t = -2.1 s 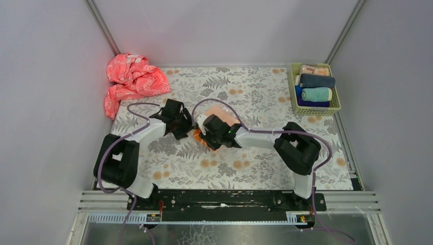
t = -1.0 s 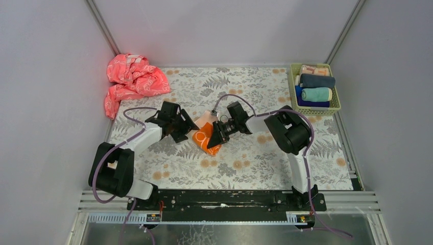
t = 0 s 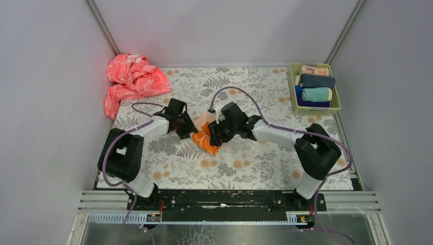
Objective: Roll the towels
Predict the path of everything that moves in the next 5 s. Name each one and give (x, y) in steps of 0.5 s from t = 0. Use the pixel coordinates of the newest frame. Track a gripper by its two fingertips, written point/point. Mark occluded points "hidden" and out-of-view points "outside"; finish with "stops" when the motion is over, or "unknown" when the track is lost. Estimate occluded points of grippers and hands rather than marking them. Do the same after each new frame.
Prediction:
robot's left gripper: (190, 135)/(196, 131) (190, 136)/(197, 131) (189, 135)/(197, 130) (185, 130)/(196, 122) (185, 137)/(196, 130) (189, 137)/(196, 132) (190, 136)/(197, 131) (190, 136)/(197, 131) (189, 136)/(199, 130) (179, 129)/(189, 119) (187, 137)/(197, 128)
robot's right gripper: (210, 144)/(218, 138) (207, 154)/(213, 143) (210, 147)/(212, 144) (208, 146)/(209, 145) (208, 149)/(208, 148) (209, 146)/(211, 146) (209, 150)/(217, 141) (204, 154)/(211, 140) (208, 147)/(210, 144) (207, 144)/(209, 142) (209, 147)/(210, 146)

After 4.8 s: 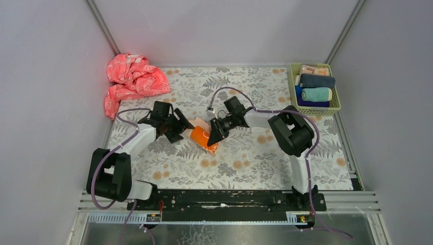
orange and peach towel: (204, 135) (208, 137) (209, 138) (209, 136) (209, 134) (208, 136) (208, 138) (209, 139) (209, 139) (208, 139) (231, 119)
robot's left gripper: (183, 137)/(194, 127) (192, 135)/(200, 129) (194, 135)/(201, 129) (195, 135)/(203, 129) (188, 133)/(199, 125) (189, 136)/(200, 127) (194, 136)/(203, 129) (194, 136)/(202, 129) (195, 136)/(203, 129) (195, 136)/(203, 128) (172, 109)/(187, 100)
robot's right gripper: (209, 146)/(210, 145) (211, 145)/(215, 144) (211, 146)/(221, 135) (210, 152)/(217, 138) (214, 145)/(217, 140) (212, 147)/(214, 144) (212, 147)/(218, 141) (205, 140)/(216, 127) (203, 148)/(213, 136) (206, 145)/(210, 140) (223, 127)/(230, 124)

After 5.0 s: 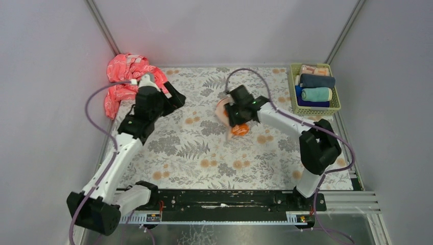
orange and peach towel: (233, 117) (301, 100) (329, 89) (334, 96) (330, 97) (326, 97) (324, 98) (323, 98) (323, 98) stops
robot's left gripper: (168, 105)/(184, 97) (148, 113)/(169, 105) stops
robot's right gripper: (230, 125)/(237, 122) (295, 103)/(304, 106) (329, 86)/(336, 92) (325, 102)/(332, 107) (321, 99)/(326, 104) (318, 98)/(322, 104) (315, 99)/(319, 105) (314, 98)/(317, 105) (314, 93)/(318, 105) (315, 92)/(320, 107) (316, 95)/(323, 110)

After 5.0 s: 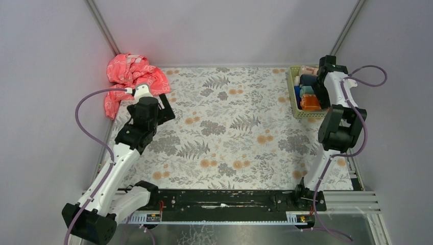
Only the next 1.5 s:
robot's left gripper: (147, 116)/(168, 108) (147, 115)/(168, 107) (139, 116)/(159, 106) (137, 123)/(157, 115)
robot's right gripper: (317, 95)/(324, 110) (320, 98)/(332, 115) (318, 106)/(339, 116) (317, 113)/(339, 122)

